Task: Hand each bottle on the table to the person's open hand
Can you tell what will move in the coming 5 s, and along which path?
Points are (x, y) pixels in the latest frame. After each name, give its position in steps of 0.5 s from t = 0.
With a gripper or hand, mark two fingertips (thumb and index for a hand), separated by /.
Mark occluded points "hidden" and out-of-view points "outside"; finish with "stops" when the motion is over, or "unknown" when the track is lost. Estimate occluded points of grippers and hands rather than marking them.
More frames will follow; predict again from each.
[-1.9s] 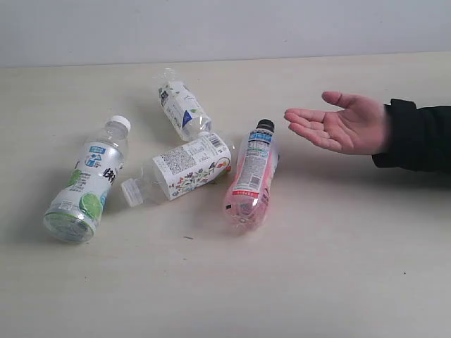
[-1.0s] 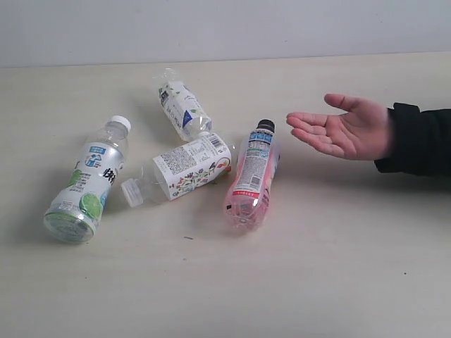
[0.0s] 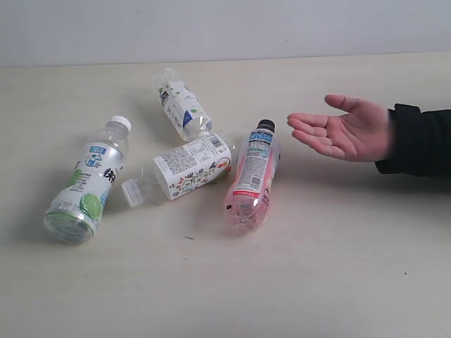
clear bottle with lime label: (87, 182) (87, 182) (87, 182) (87, 182) (86, 182) (84, 182) (78, 165) (103, 128) (216, 111) (339, 114) (329, 118)
person's hand: (325, 99)/(288, 116) (325, 98)/(287, 116) (324, 97)/(287, 115) (324, 96)/(287, 115) (324, 100)/(286, 119) (323, 101)/(286, 121) (324, 101)/(287, 120) (325, 101)/(287, 121) (324, 102)/(287, 123) stops
robot's left gripper: outside (35, 113)/(37, 113) (71, 135)/(113, 143) (81, 149)/(120, 158) (84, 164)/(122, 174) (86, 175)/(124, 186) (84, 171)/(118, 182) (80, 125)/(120, 132) (247, 109)/(296, 114) (336, 128)/(382, 114) (323, 128)/(367, 116)

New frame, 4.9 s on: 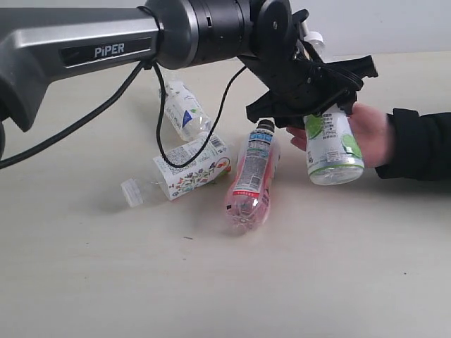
clear bottle with lime label: (328, 117) (333, 121) (337, 123) (339, 119) (341, 112) (362, 111) (393, 110) hidden hidden hidden hidden
person's hand: (325, 103)/(288, 125) (326, 104)/(289, 127) (326, 104)/(290, 128) (326, 102)/(290, 121) (326, 97)/(290, 109) (351, 93)/(314, 106) (386, 90)/(347, 106) outside outside (310, 84)/(276, 90) (308, 85)/(275, 89)
robot's left gripper: (323, 129)/(368, 116) (328, 135)/(370, 123) (334, 133)/(377, 120) (331, 133)/(393, 111) (328, 107)/(404, 83) (325, 94)/(332, 93) (206, 79)/(207, 80) (94, 126)/(94, 126) (107, 123)/(111, 125) (135, 126)/(139, 129) (155, 133)/(173, 148)

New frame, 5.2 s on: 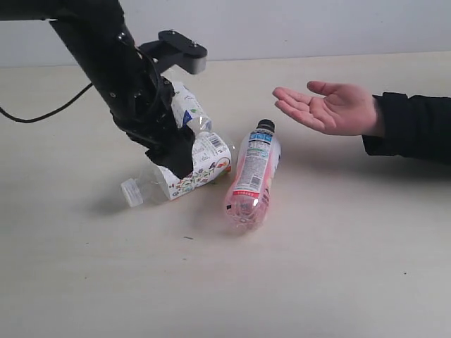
clear bottle with white floral label: (181, 170) (181, 170) (181, 170) (181, 170) (181, 170) (181, 171) (179, 160) (176, 147) (173, 134) (309, 76) (330, 82)
pink bottle with black cap: (253, 177) (253, 177) (253, 177) (253, 177) (253, 177) (254, 177) (260, 178) (267, 180) (274, 182) stops
person's hand: (307, 85)/(275, 89) (309, 86)/(276, 95) (310, 87)/(276, 98) (310, 87)/(276, 99) (311, 87)/(277, 99) (311, 87)/(277, 100) (311, 87)/(277, 100) (312, 86)/(278, 99) (312, 86)/(278, 99) (313, 87)/(278, 101) (315, 88)/(280, 105)
robot's left gripper: (167, 139)/(194, 174) (183, 133)/(211, 169) (191, 136)/(215, 173) (186, 144)/(208, 181) (184, 152)/(205, 187) (183, 154)/(203, 188) (184, 158)/(200, 185) (178, 149)/(193, 177) (170, 123)/(194, 149) (309, 98)/(358, 106) (357, 87)/(408, 79)

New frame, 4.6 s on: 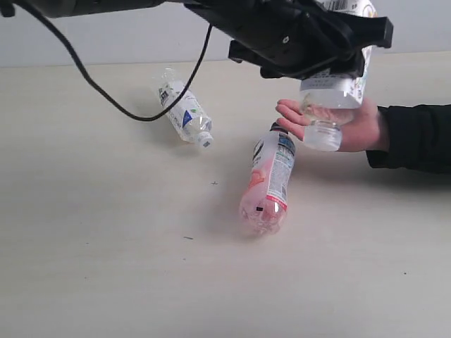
clear bottle with white floral label: (337, 65) (328, 86) (322, 98) (322, 97) (326, 97) (326, 96) hidden hidden hidden hidden hidden
person's hand: (314, 87)/(278, 101) (315, 88)/(280, 106) (315, 89)/(281, 110) (315, 89)/(282, 111) (315, 88)/(282, 108) (315, 87)/(281, 102) outside outside outside outside (321, 77)/(292, 77)
robot's left gripper: (327, 79)/(380, 80) (356, 94)/(405, 85) (319, 111)/(361, 97) (321, 118)/(361, 102) (322, 111)/(384, 86) (304, 90)/(370, 68) (300, 85)/(328, 84) (294, 68)/(295, 68) (219, 66)/(220, 66) (216, 62)/(217, 62) (223, 47)/(223, 47)

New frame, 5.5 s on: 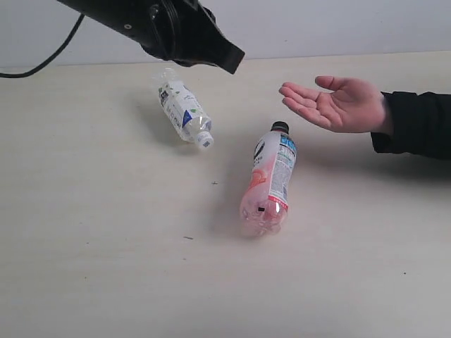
pink bottle with black cap: (269, 181) (269, 181) (269, 181) (269, 181) (269, 181) (264, 179) (252, 164) (232, 131) (245, 81) (291, 53) (336, 64)
person's hand: (316, 80)/(283, 84) (316, 82)/(284, 87) (316, 83)/(285, 89) (316, 84)/(285, 92) (316, 85)/(285, 92) (316, 84)/(285, 91) (315, 84)/(284, 92) (315, 86)/(283, 95) (316, 89)/(283, 99) (316, 90)/(283, 102) (317, 91)/(283, 104)
robot's left gripper: (236, 59)/(239, 61) (265, 84)/(302, 105) (252, 123)/(302, 150) (255, 158)/(312, 187) (254, 172)/(309, 198) (261, 185)/(294, 202) (244, 186)/(275, 199) (230, 139)/(263, 152) (225, 96)/(260, 107) (292, 61)/(331, 60) (343, 81)/(382, 72)

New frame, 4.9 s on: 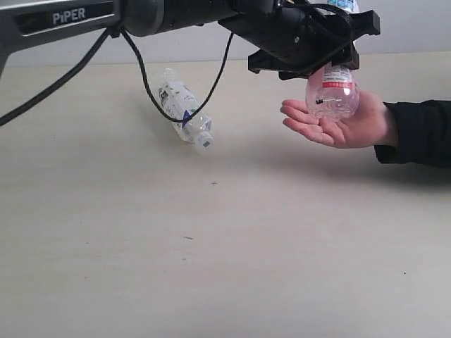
pink bottle with black cap: (335, 56) (338, 96) (340, 98) (341, 100) (340, 101) (337, 102) (335, 103) (353, 113) hidden hidden hidden
person's hand: (316, 91)/(283, 103) (319, 92)/(285, 108) (320, 92)/(287, 109) (321, 93)/(288, 111) (322, 92)/(290, 109) (322, 91)/(292, 105) (323, 90)/(294, 101) (348, 92)/(320, 102) outside outside outside
robot's left gripper: (336, 77)/(376, 70) (344, 115)/(380, 105) (345, 125)/(381, 113) (344, 124)/(386, 109) (337, 122)/(378, 108) (324, 129)/(391, 110) (317, 121)/(384, 105) (326, 76)/(343, 79) (253, 53)/(255, 53) (210, 62)/(210, 62) (189, 47)/(189, 48)

